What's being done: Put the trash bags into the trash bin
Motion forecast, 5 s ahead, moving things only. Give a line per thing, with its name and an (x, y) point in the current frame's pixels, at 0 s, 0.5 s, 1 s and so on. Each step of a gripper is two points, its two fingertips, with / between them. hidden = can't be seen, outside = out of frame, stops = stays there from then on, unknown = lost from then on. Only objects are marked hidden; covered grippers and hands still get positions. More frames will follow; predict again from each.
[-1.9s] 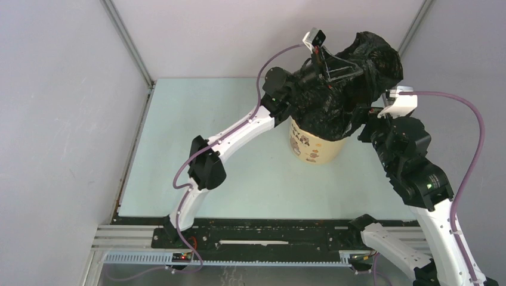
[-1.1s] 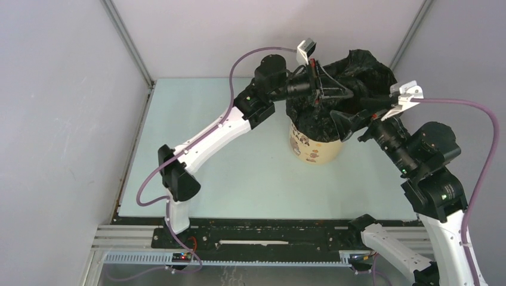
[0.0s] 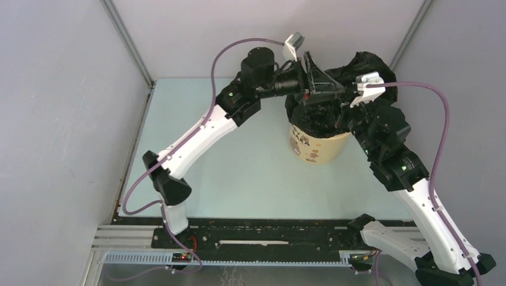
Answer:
black trash bag: (341, 96) (345, 104) (344, 105) (329, 105) (316, 106) (308, 101) (304, 105) (303, 108) (294, 115) (279, 132) (275, 136)
cream printed trash bin: (320, 125) (320, 125) (319, 125) (311, 123) (299, 126) (300, 127) (300, 127) (300, 127) (295, 131) (279, 146) (274, 150)
robot's left gripper: (335, 94)/(343, 87) (270, 84)/(281, 79) (309, 106)/(319, 105) (298, 123)/(311, 126) (279, 109)/(299, 111) (244, 102)/(263, 100) (233, 110)/(252, 109) (239, 111)/(256, 108) (241, 125)/(254, 118) (225, 125)/(237, 118) (247, 130)/(261, 124)
robot's right gripper: (334, 98)/(334, 98) (346, 112)/(346, 112) (345, 112)/(345, 112) (337, 105)/(337, 105) (319, 105)/(319, 105) (308, 85)/(308, 85) (298, 93)/(298, 93) (294, 116)/(294, 116) (274, 138)/(274, 138) (258, 159)/(258, 159) (268, 166)/(268, 165)

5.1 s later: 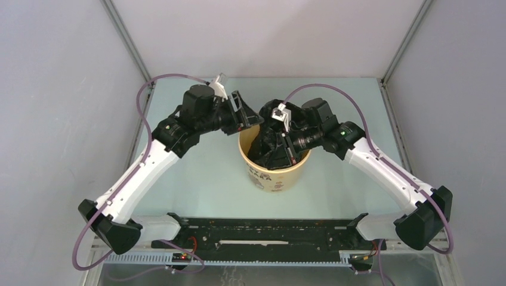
robot's left gripper: (252, 125)/(263, 119) (259, 118)/(259, 118) (255, 123)/(259, 121) (257, 130)/(265, 127) (253, 134)/(262, 130) (265, 145)/(274, 143) (233, 135)/(233, 135) (214, 135)/(214, 135) (217, 140)/(223, 137) (226, 153)/(237, 140) (240, 148)/(242, 146)
robot's right gripper: (267, 167)/(268, 166) (282, 164)/(293, 158) (299, 149)/(318, 148) (277, 140)/(292, 144) (265, 144)/(273, 147) (283, 145)/(284, 145) (308, 168)/(308, 168) (332, 173)/(332, 173) (326, 169)/(331, 169) (307, 175)/(325, 184) (312, 163)/(315, 166)

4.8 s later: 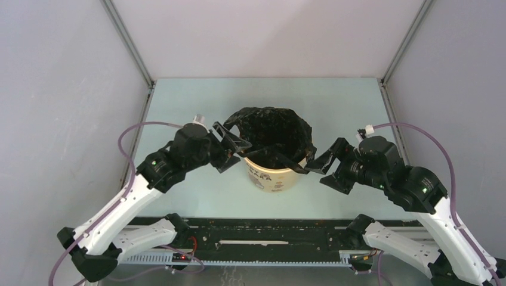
black trash bag: (271, 137) (267, 139) (266, 144) (268, 147) (270, 146) (274, 144) (276, 145) (276, 146) (278, 146) (279, 147) (276, 139)
robot's left gripper: (240, 157)/(249, 143) (229, 141)/(229, 141) (224, 157)/(224, 157) (221, 161)/(221, 161) (234, 155)/(234, 155) (241, 151)/(241, 151) (240, 154)/(242, 152) (213, 159)/(228, 153) (218, 118)/(244, 125) (226, 118)/(249, 129) (232, 115)/(239, 118)
robot's right gripper: (307, 165)/(321, 179) (318, 163)/(318, 163) (324, 181)/(324, 181) (332, 184)/(332, 184) (324, 171)/(325, 172) (318, 163)/(333, 165) (311, 143)/(329, 139) (311, 138)/(331, 130) (317, 134)/(318, 134) (317, 132)/(317, 132) (317, 125)/(317, 125)

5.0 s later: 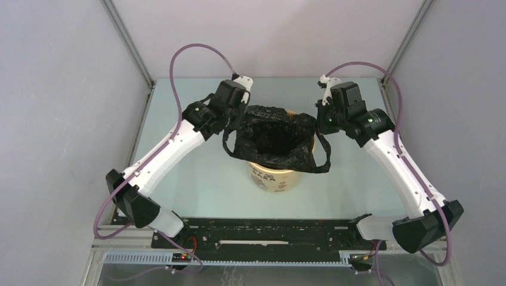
robot's left gripper: (232, 115)/(239, 118) (240, 109)/(244, 110) (243, 106)/(243, 106) (246, 124)/(246, 124) (228, 125)/(240, 122) (211, 136)/(228, 130) (224, 150)/(232, 138) (229, 146)/(233, 137) (232, 150)/(236, 144) (236, 149)/(236, 149) (237, 167)/(237, 167)
robot's right gripper: (317, 125)/(317, 125) (317, 120)/(318, 120) (314, 120)/(314, 120) (308, 133)/(308, 133) (312, 128)/(328, 128) (314, 144)/(333, 142) (303, 156)/(318, 150) (305, 152)/(321, 148) (307, 148)/(312, 147) (311, 154)/(311, 154) (313, 176)/(313, 176)

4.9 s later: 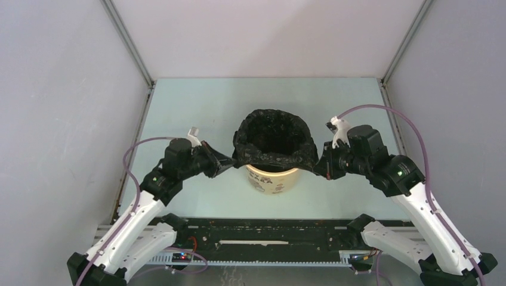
black trash bag: (274, 141) (274, 147) (274, 152) (275, 152) (275, 152) (275, 152) (277, 152) (279, 150) (282, 146) (283, 141) (297, 132)
cream printed trash bin: (274, 152) (274, 155) (274, 158) (274, 158) (274, 157) (274, 158) (275, 157) (278, 154) (281, 152) (284, 146) (298, 138)
robot's left gripper: (236, 161)/(236, 161) (240, 177)/(240, 177) (244, 182)/(244, 182) (241, 181)/(242, 181) (229, 177)/(236, 172) (224, 169)/(230, 165) (239, 167)/(243, 165) (242, 169)/(245, 167) (244, 169)/(247, 167) (247, 167)/(250, 165) (258, 161)/(262, 158)
robot's right gripper: (314, 169)/(314, 169) (313, 181)/(313, 181) (313, 179)/(313, 179) (313, 171)/(322, 173) (314, 151)/(323, 154) (315, 155)/(329, 159) (279, 135)/(293, 129) (268, 140)/(275, 137) (269, 141)/(285, 135) (272, 155)/(290, 149) (280, 128)/(303, 123)

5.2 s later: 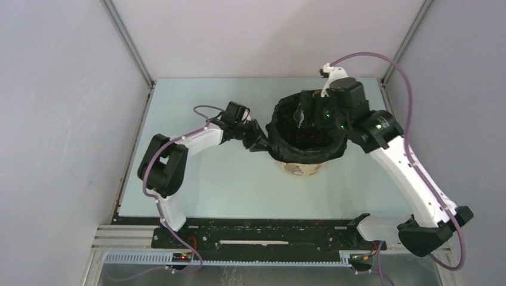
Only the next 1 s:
black trash bag: (306, 128) (351, 119) (361, 118)
cream printed trash bin: (306, 134) (349, 127) (358, 126)
robot's left gripper: (269, 149)/(273, 146) (314, 128)/(322, 117) (237, 117)/(253, 107)
robot's right gripper: (296, 116)/(320, 113) (330, 128)/(357, 128) (342, 136)/(366, 135)

